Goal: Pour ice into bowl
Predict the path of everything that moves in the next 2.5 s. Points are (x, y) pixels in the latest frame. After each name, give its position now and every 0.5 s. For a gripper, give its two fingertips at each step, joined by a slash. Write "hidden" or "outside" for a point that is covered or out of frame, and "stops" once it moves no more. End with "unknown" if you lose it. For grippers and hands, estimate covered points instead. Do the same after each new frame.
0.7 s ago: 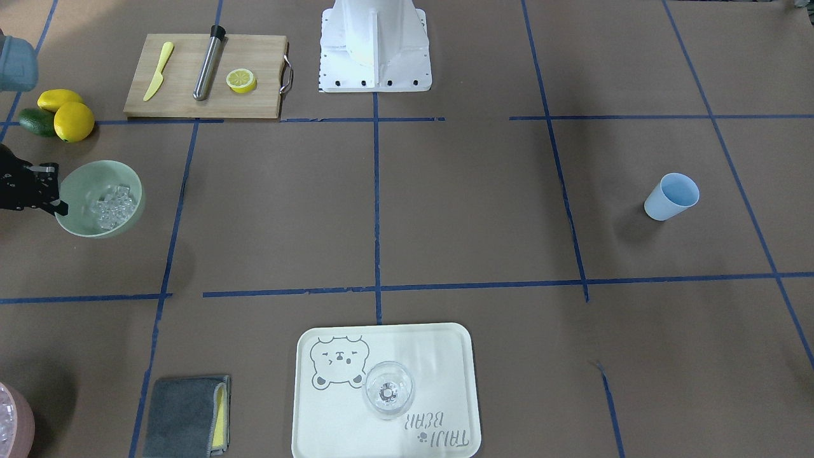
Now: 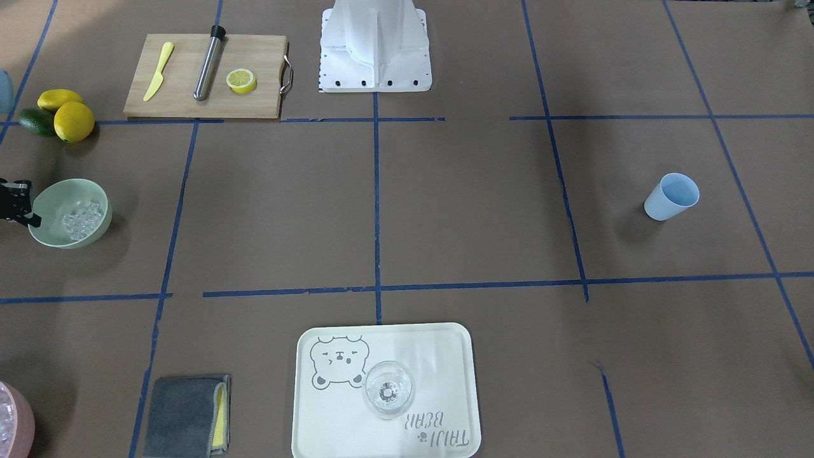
robot's right gripper: (39, 224)/(37, 225) (52, 227)/(49, 228) (33, 224)/outside outside outside outside

